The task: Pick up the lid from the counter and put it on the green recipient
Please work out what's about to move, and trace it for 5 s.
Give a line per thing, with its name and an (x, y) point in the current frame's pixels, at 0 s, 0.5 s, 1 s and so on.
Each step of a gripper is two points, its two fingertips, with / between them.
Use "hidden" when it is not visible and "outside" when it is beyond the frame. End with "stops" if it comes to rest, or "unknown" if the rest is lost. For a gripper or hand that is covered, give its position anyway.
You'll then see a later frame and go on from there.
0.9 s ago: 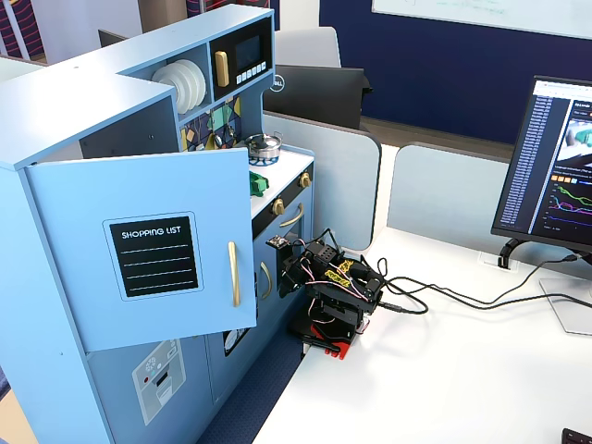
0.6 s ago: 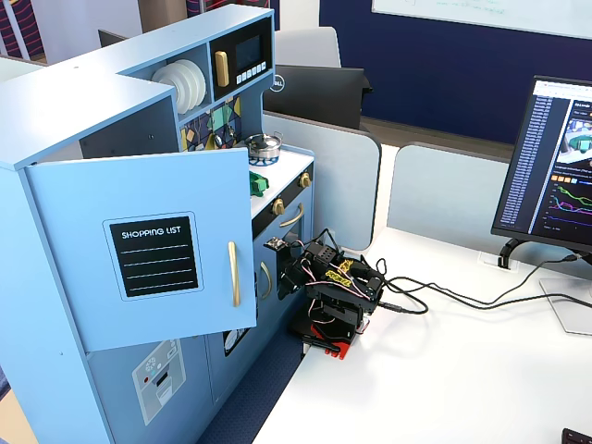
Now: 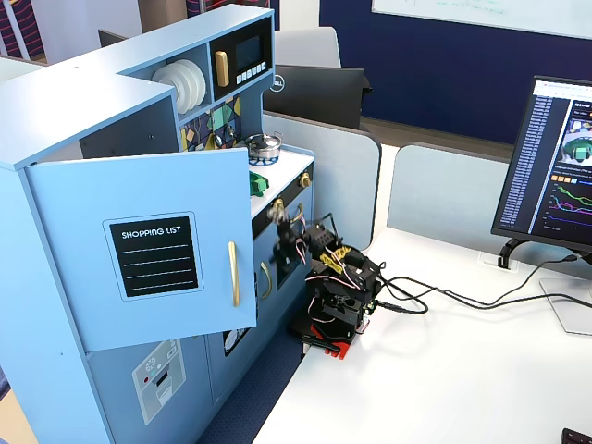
green lid: (241, 179) (241, 179) (241, 179) (241, 179) (240, 174) (238, 165) (228, 153) (214, 149) (205, 158) hidden hidden
black robot gripper: (277, 265)/(280, 262) (252, 192)/(280, 181) (249, 193)/(277, 181) (246, 188)/(262, 180) (244, 181)/(255, 175) (243, 173)/(252, 167) (235, 160)/(243, 155) (223, 157)/(231, 152) (213, 171)/(222, 165) (209, 179)/(217, 173) (210, 183)/(220, 175)

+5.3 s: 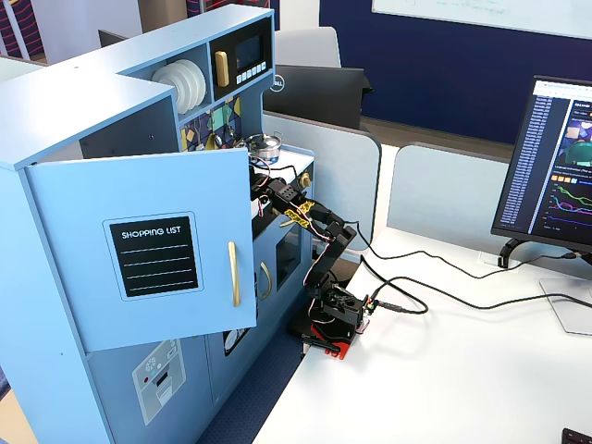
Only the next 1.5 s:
black robot gripper: (210, 186)/(222, 176) (216, 168)/(231, 157) (247, 190)/(259, 175) (276, 273)/(279, 269)

